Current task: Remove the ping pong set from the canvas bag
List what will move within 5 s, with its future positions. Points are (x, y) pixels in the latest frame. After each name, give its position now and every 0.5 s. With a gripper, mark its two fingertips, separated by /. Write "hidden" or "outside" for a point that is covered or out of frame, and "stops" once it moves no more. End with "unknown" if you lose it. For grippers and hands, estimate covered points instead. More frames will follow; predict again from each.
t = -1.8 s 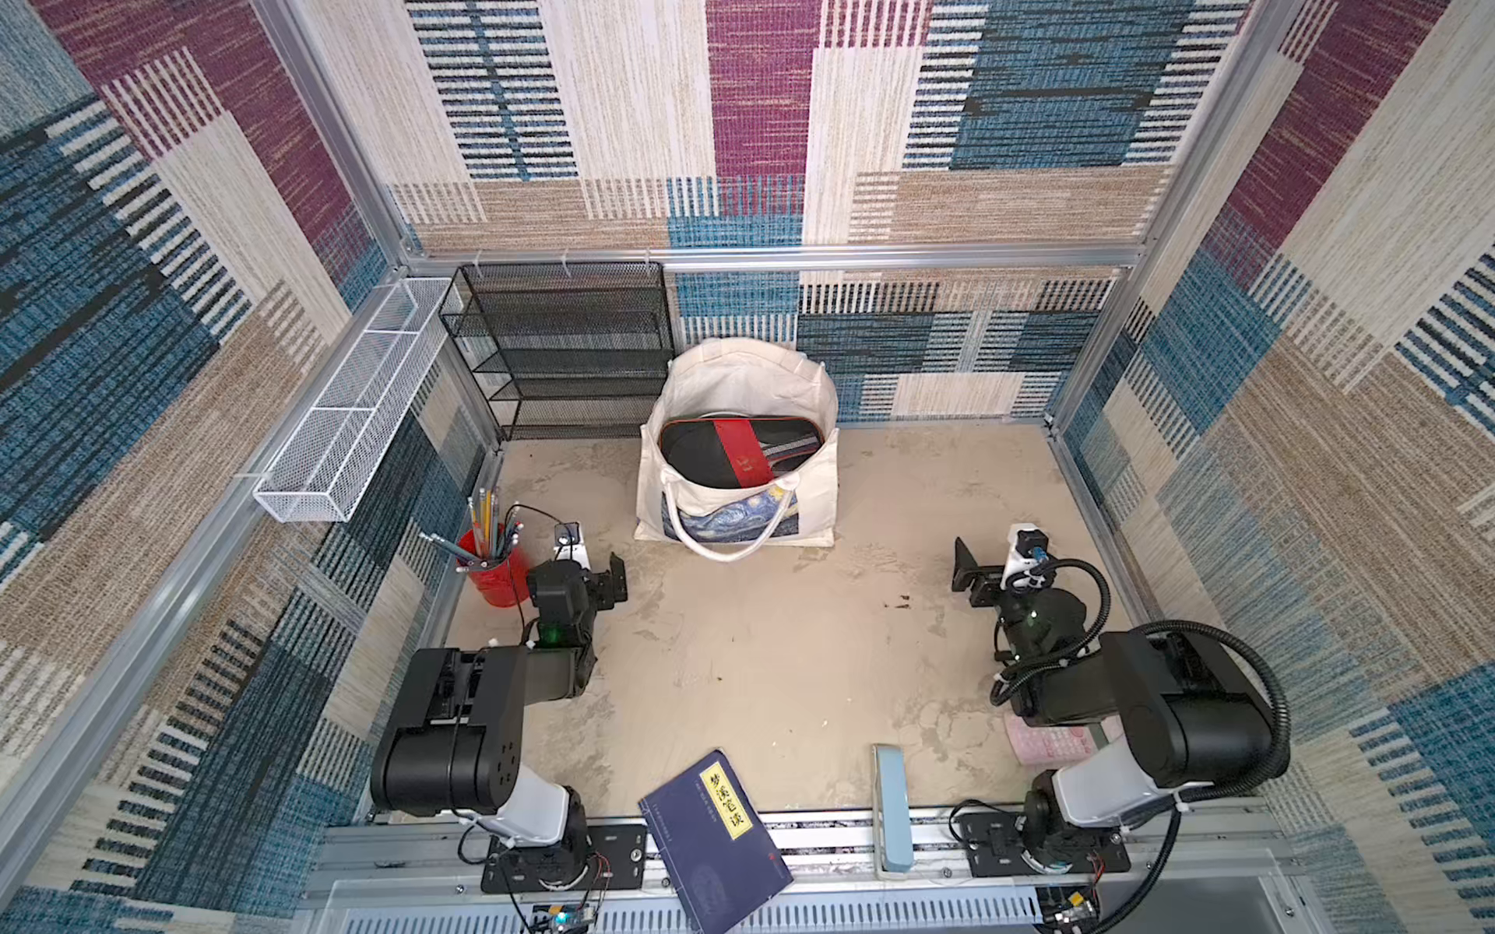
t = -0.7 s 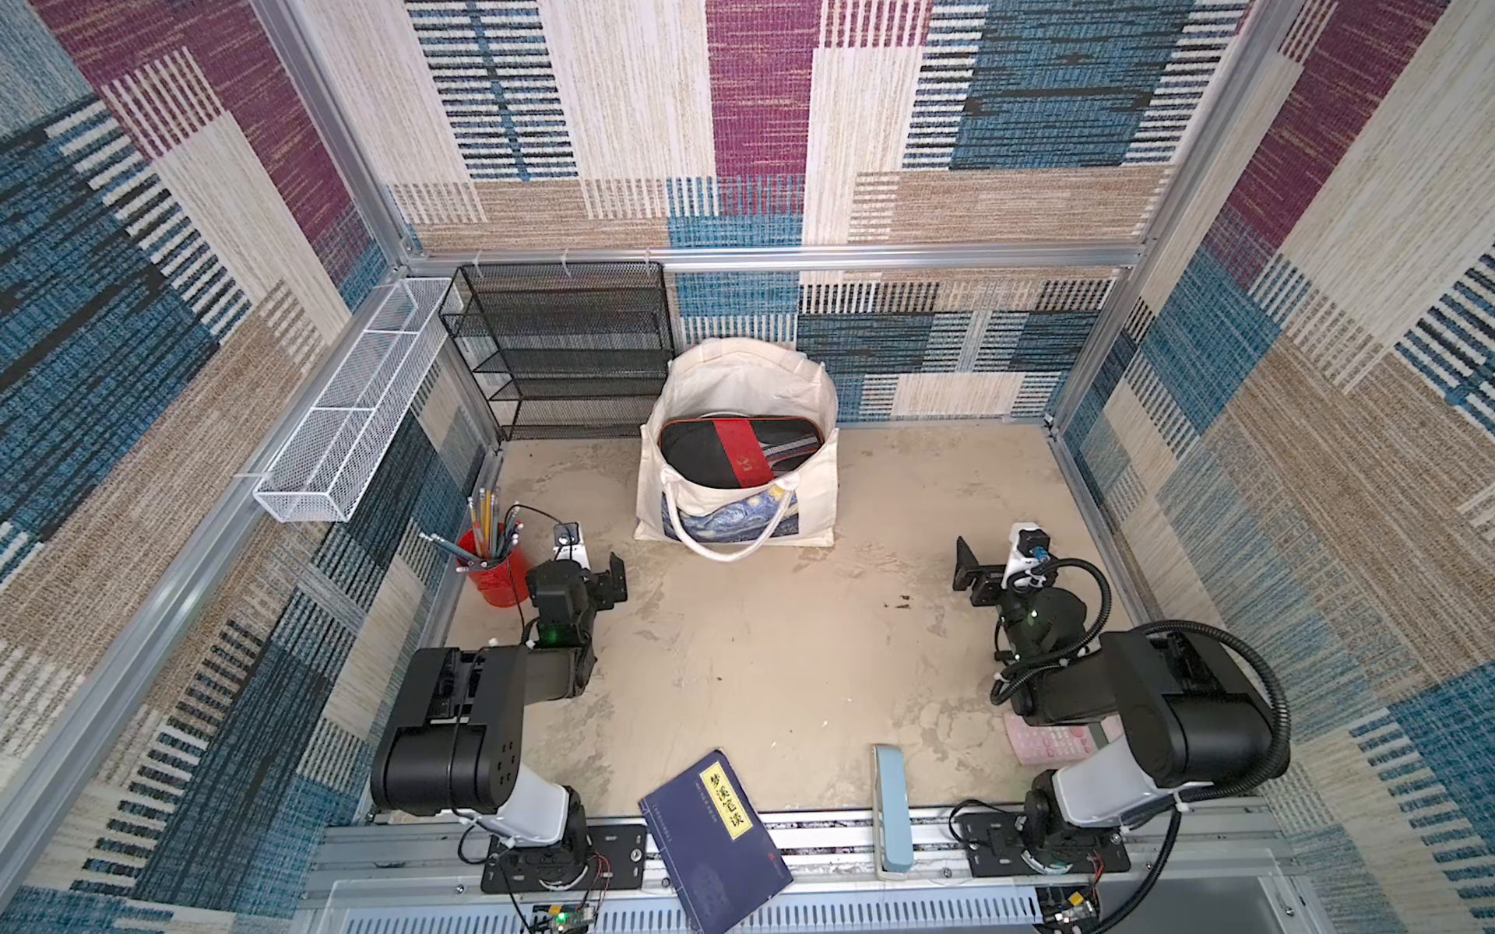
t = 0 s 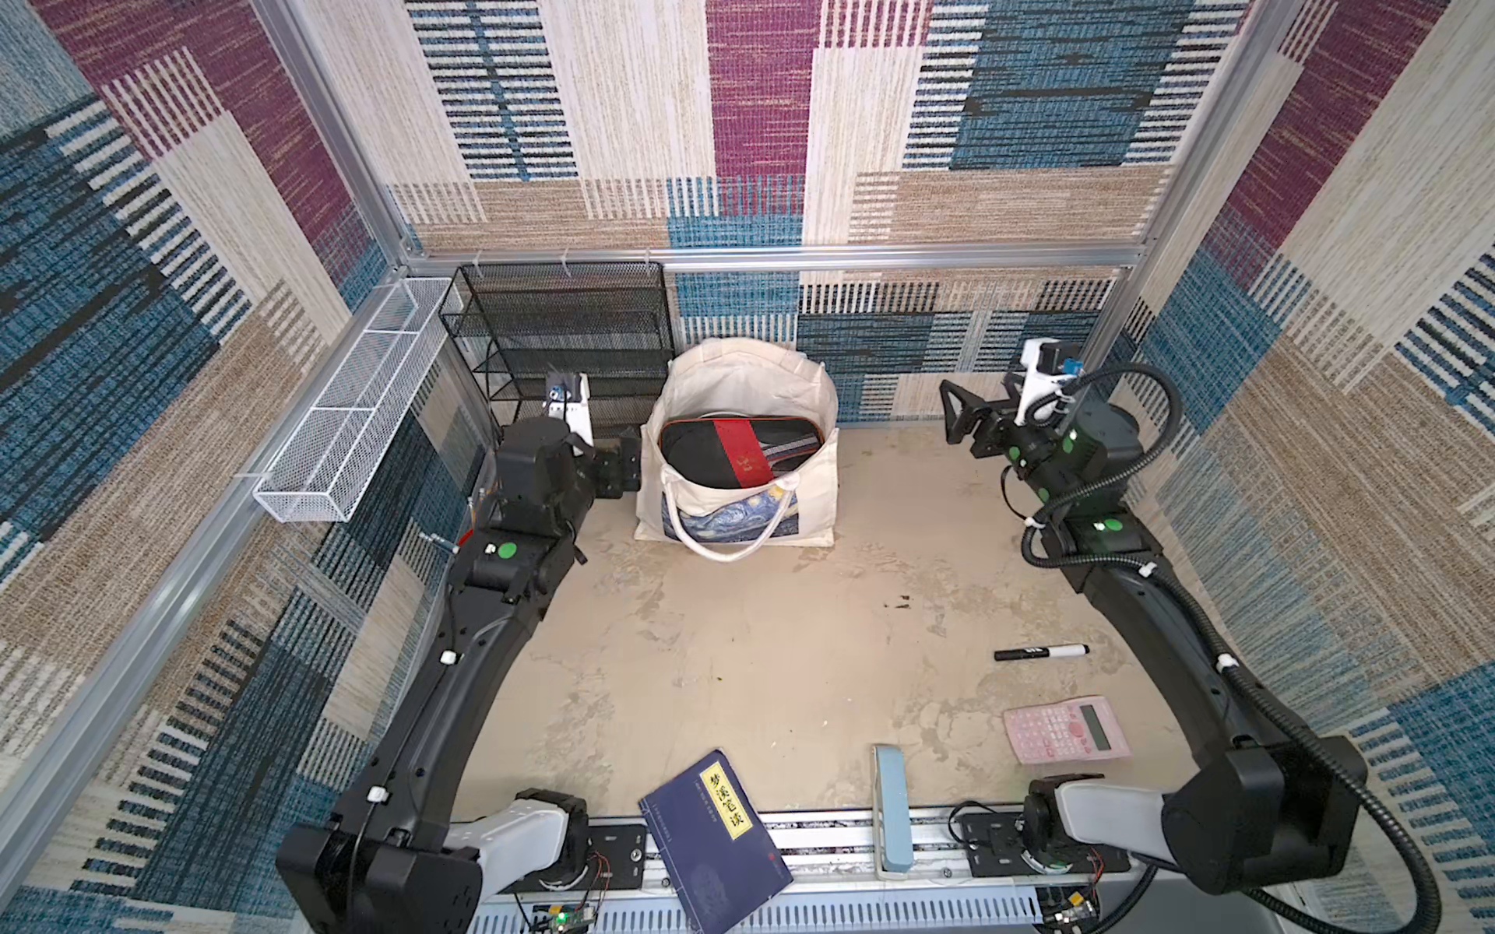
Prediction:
cream canvas tote bag: (738, 448) (738, 448) (741, 450) (758, 479) (779, 520) (781, 526) (783, 533) (787, 546) stops
black and red ping pong set case: (740, 453) (740, 453) (743, 455) (761, 483) (782, 526) (786, 539) (790, 552) (792, 569) stops
robot's left gripper: (562, 433)/(633, 435) (634, 425)/(692, 434) (666, 431)/(668, 432) (667, 464)/(671, 465) (675, 518)/(679, 520) (683, 467)/(737, 481) (703, 457)/(708, 459) (697, 465)/(701, 467) (708, 455)/(712, 457) (721, 454)/(725, 455) (725, 456)/(729, 458)
robot's right gripper: (941, 385)/(1001, 378) (806, 380)/(855, 374) (819, 397)/(821, 397) (850, 419)/(853, 418) (889, 486)/(891, 486) (880, 501)/(882, 500) (877, 509)/(879, 508) (854, 485)/(899, 456) (784, 538)/(806, 482) (756, 542)/(773, 493) (761, 551)/(771, 518)

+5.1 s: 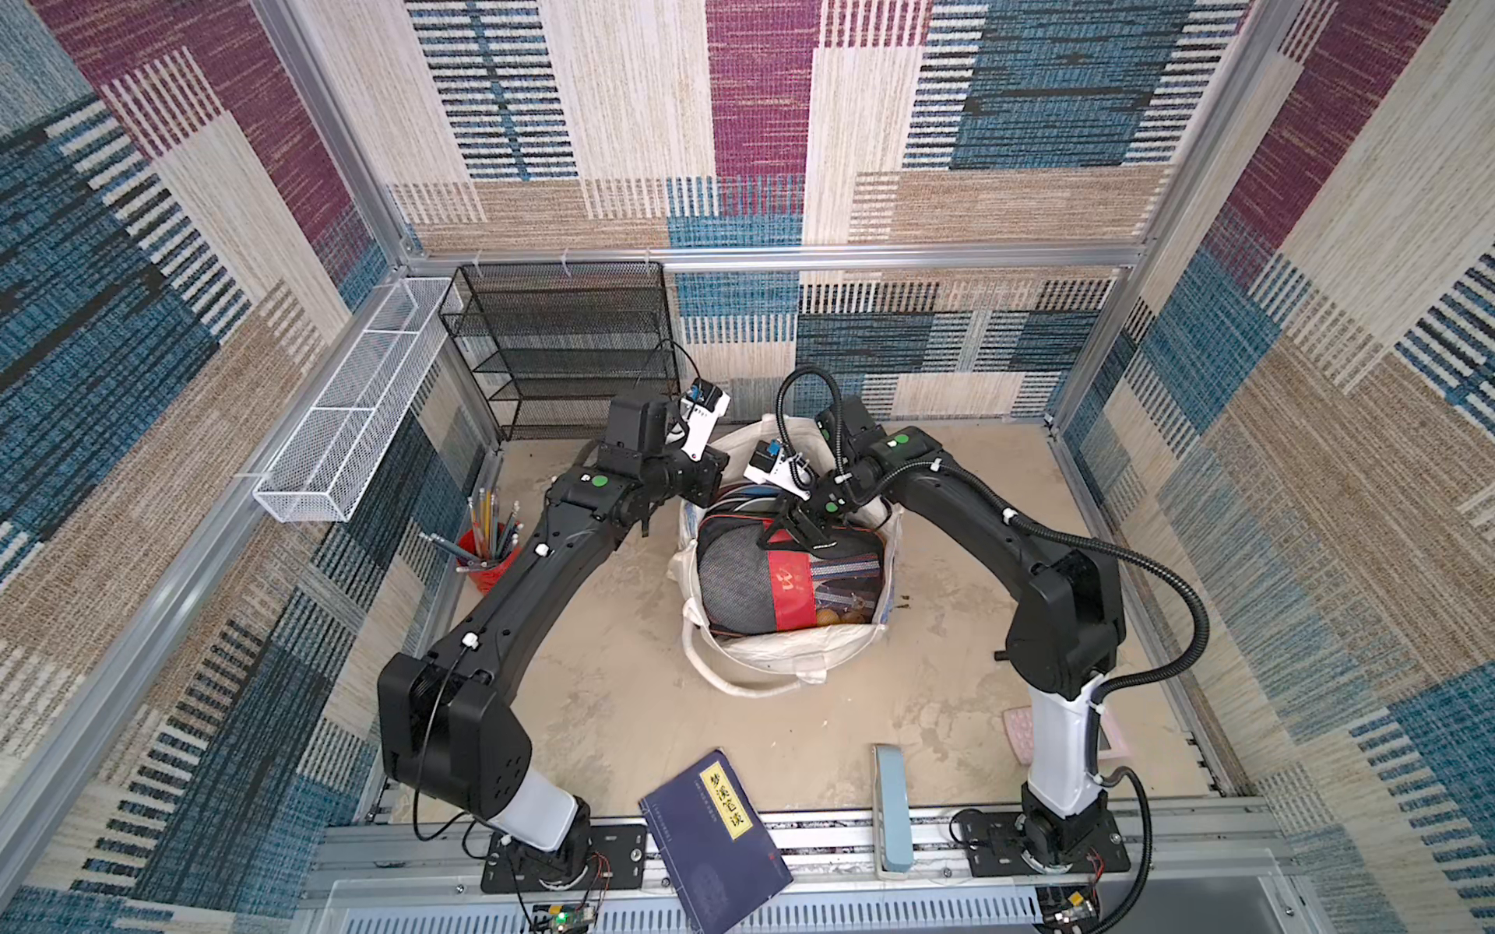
black and red ping pong set case: (792, 577) (794, 577) (794, 546) (792, 551) (787, 570) (789, 573) (790, 579) (793, 571) (794, 552) (793, 559) (792, 566)
robot's right gripper: (760, 549)/(769, 522) (776, 534)/(777, 529) (780, 501)/(783, 495) (776, 506)/(781, 495) (782, 509)/(800, 472) (783, 531)/(798, 500) (806, 547)/(812, 534) (813, 536)/(814, 533) (814, 502)/(815, 499) (817, 500)/(819, 496) (831, 530)/(848, 503)

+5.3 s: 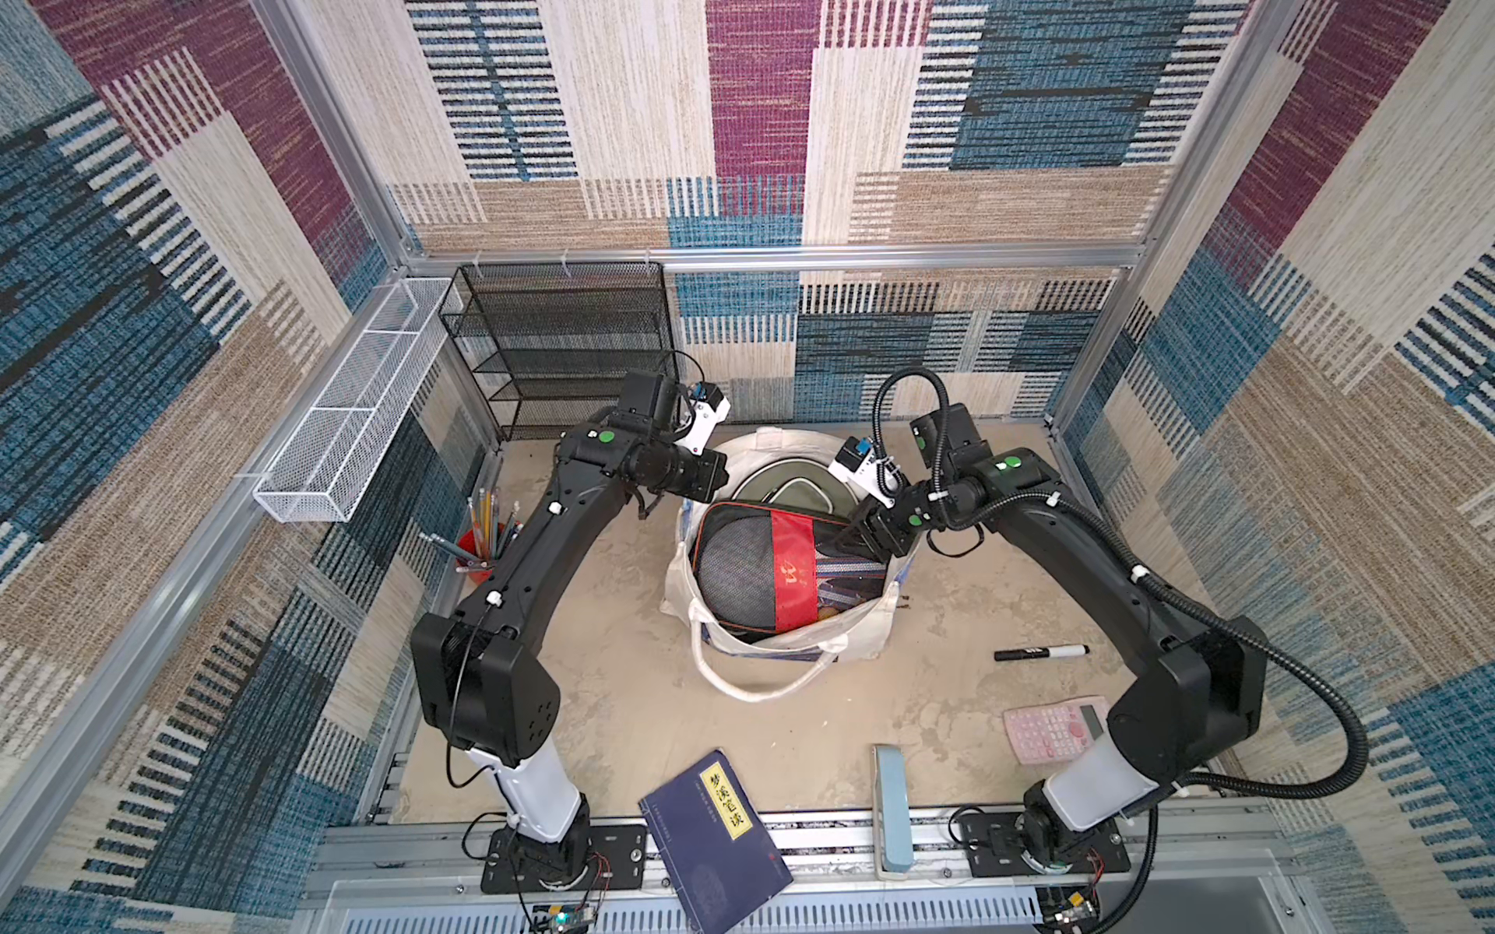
black and red ping pong set case: (792, 570) (794, 574) (797, 579) (793, 568) (811, 505) (871, 406) (919, 396) (952, 449) (978, 480) (994, 477) (1009, 474)
robot's right gripper: (835, 547)/(851, 520) (822, 526)/(838, 501) (833, 558)/(841, 544) (835, 537)/(836, 535) (852, 466)/(854, 464) (909, 380)/(912, 378) (1022, 351)/(1027, 350) (1024, 452)/(1028, 452) (1022, 463)/(1024, 463) (1054, 474)/(1056, 475) (1059, 482)/(1061, 482)

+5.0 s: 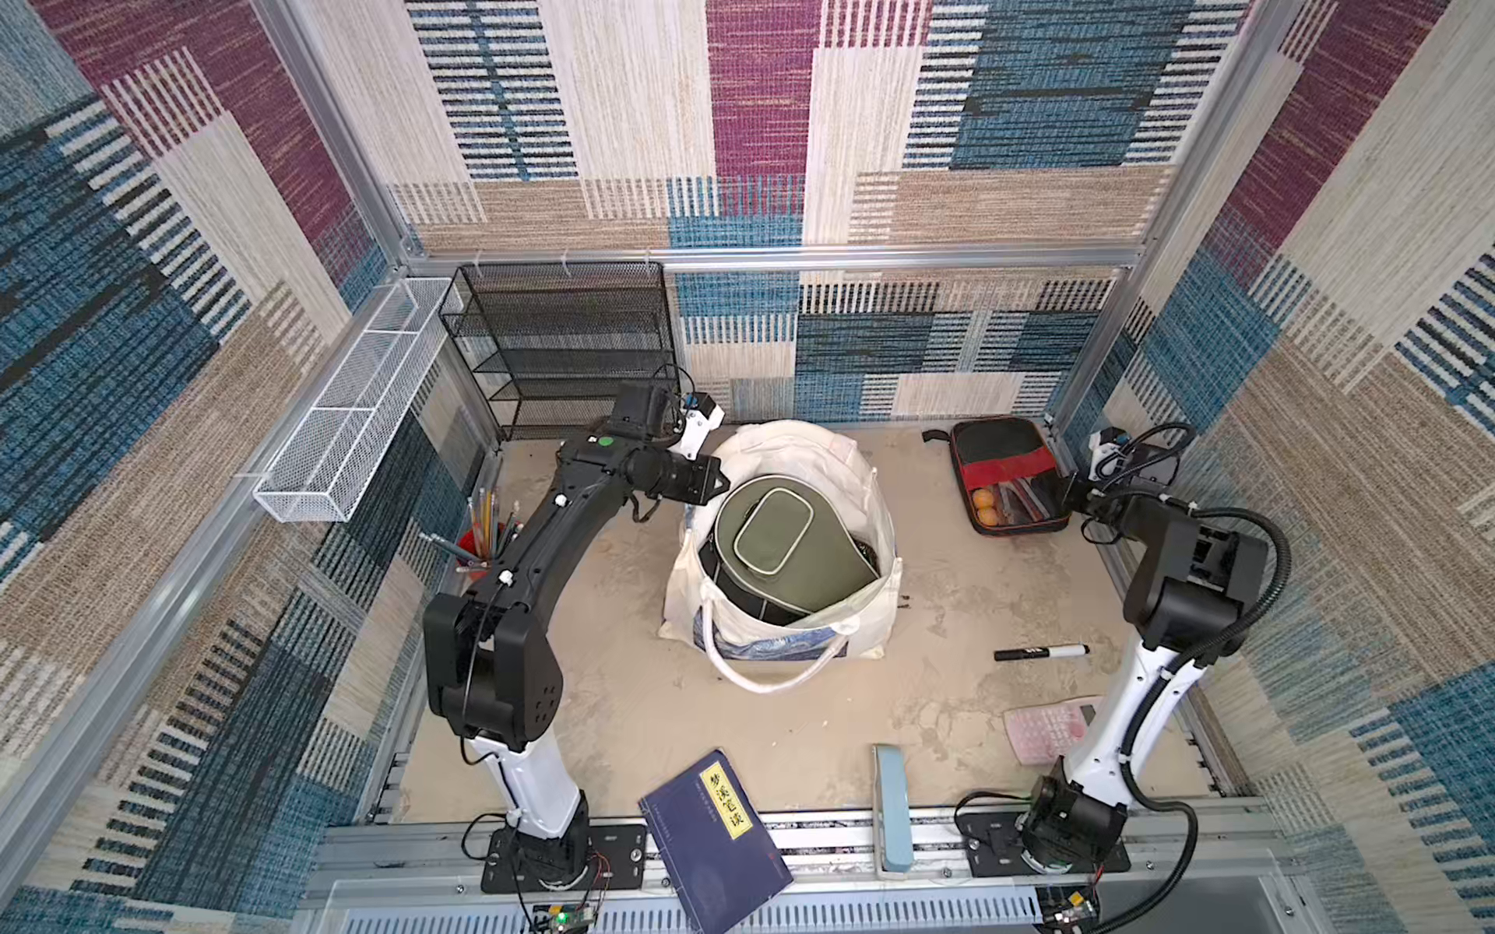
olive green paddle case: (794, 546) (794, 546) (796, 548) (799, 551) (801, 554) (799, 555) (797, 549) (804, 544) (806, 551) (824, 511) (830, 491)
robot's left gripper: (727, 486)/(729, 487) (727, 485)/(730, 486) (726, 486)/(729, 486) (718, 479)/(721, 480) (720, 470)/(723, 470) (727, 478)/(730, 479) (742, 476)/(745, 476) (754, 474)/(756, 475) (758, 476)/(760, 477) (738, 467)/(741, 468) (739, 475)/(742, 476)
robot's right gripper: (1059, 482)/(1062, 482) (1059, 480)/(1062, 480) (1052, 457)/(1103, 469) (916, 459)/(965, 436) (807, 501)/(845, 459) (788, 511)/(838, 494) (804, 517)/(851, 506) (814, 534)/(855, 526) (826, 544)/(833, 539) (860, 477)/(862, 475) (847, 480)/(850, 478)

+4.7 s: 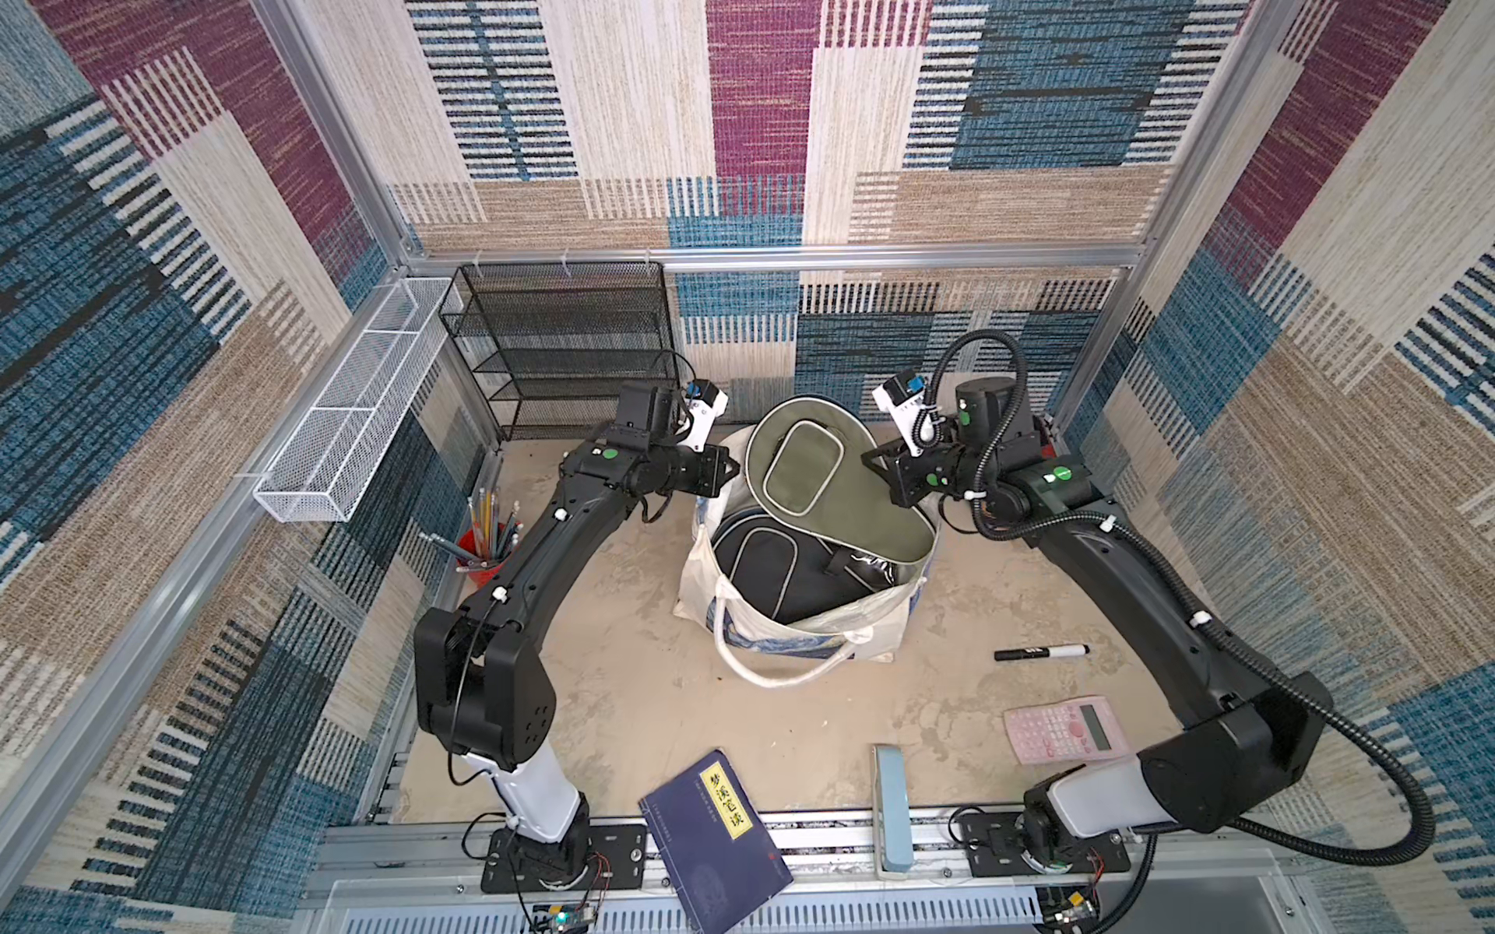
olive green paddle case: (836, 481) (826, 498) (835, 464) (930, 421) (1010, 471) (1013, 535) (994, 559) (981, 578) (980, 593) (979, 609) (979, 609)
robot's right gripper: (863, 459)/(867, 457) (828, 506)/(838, 496) (832, 489)/(836, 485) (947, 400)/(952, 397) (1029, 485)/(1035, 485) (1013, 534)/(1017, 535) (1001, 556)/(1005, 557) (981, 575)/(985, 576) (984, 596)/(986, 599) (986, 613)/(988, 618) (983, 601)/(999, 625)

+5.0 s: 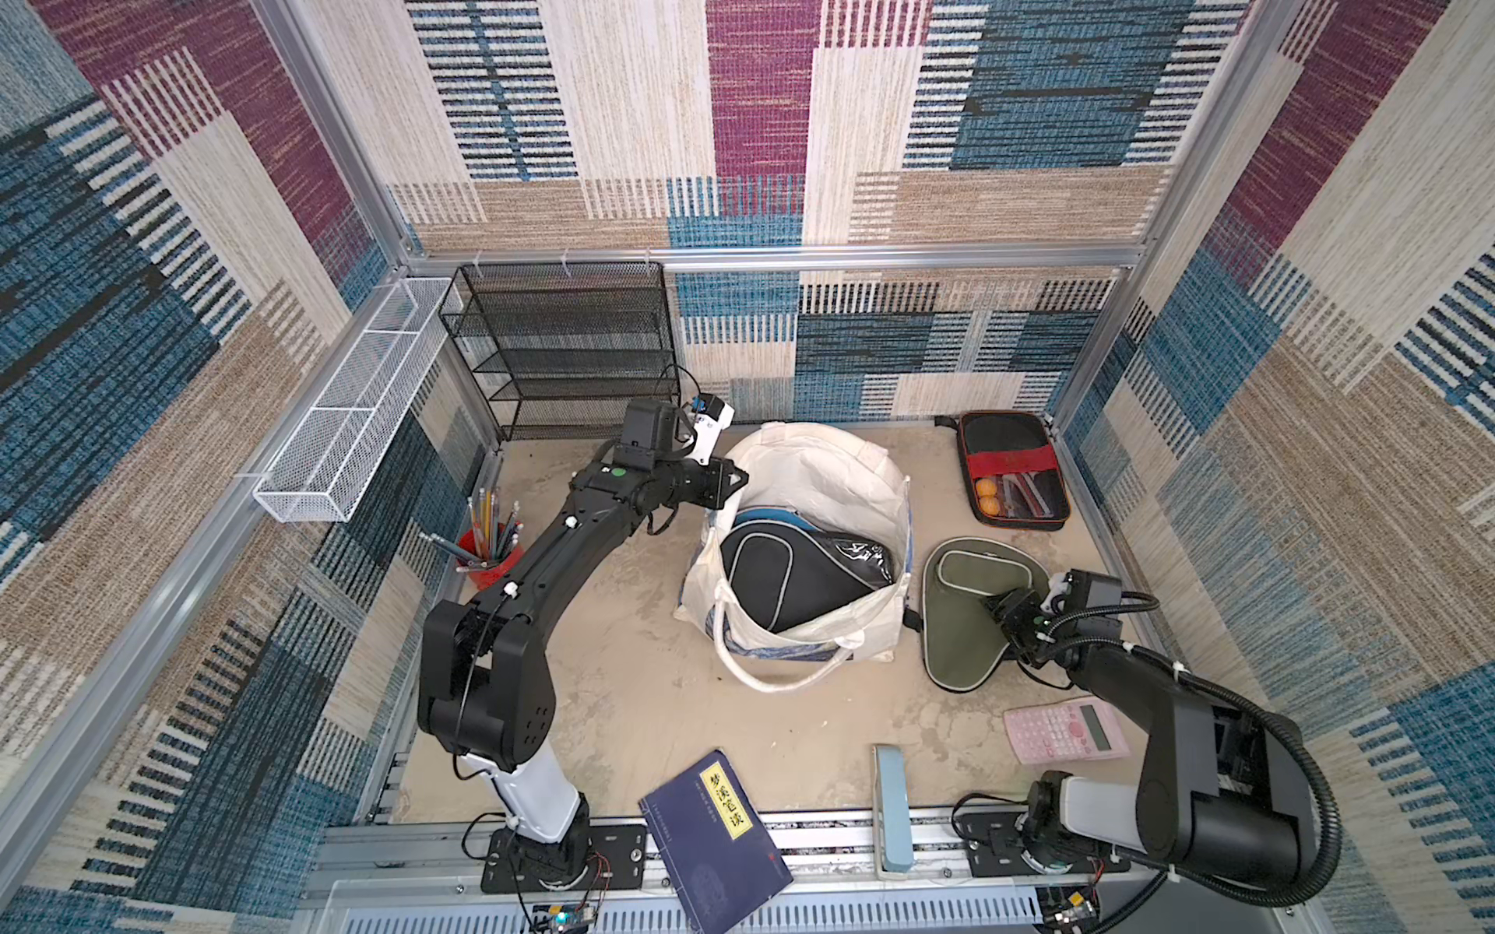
cream canvas tote bag: (794, 549) (794, 549) (794, 549) (797, 549) (797, 549) (798, 552) (778, 546) (761, 549) stops
black paddle case with white piping: (801, 572) (801, 572) (801, 572) (801, 574) (801, 574) (796, 576) (775, 570) stops
blue paddle case: (794, 556) (794, 556) (794, 556) (794, 556) (794, 556) (789, 557) (768, 552) stops
robot's left gripper: (745, 478)/(747, 479) (745, 478)/(748, 479) (746, 479)/(748, 479) (743, 477)/(745, 477) (742, 477)/(745, 478) (736, 477)/(739, 478) (689, 468)/(692, 469) (692, 474)/(695, 475) stops
robot's right gripper: (983, 601)/(999, 625) (970, 594)/(990, 622) (967, 581)/(996, 618) (971, 580)/(1008, 621) (982, 592)/(1025, 633) (1011, 532)/(1062, 569) (887, 477)/(940, 474) (754, 510)/(797, 473) (731, 569)/(765, 531) (739, 558)/(769, 519) (742, 559)/(771, 521)

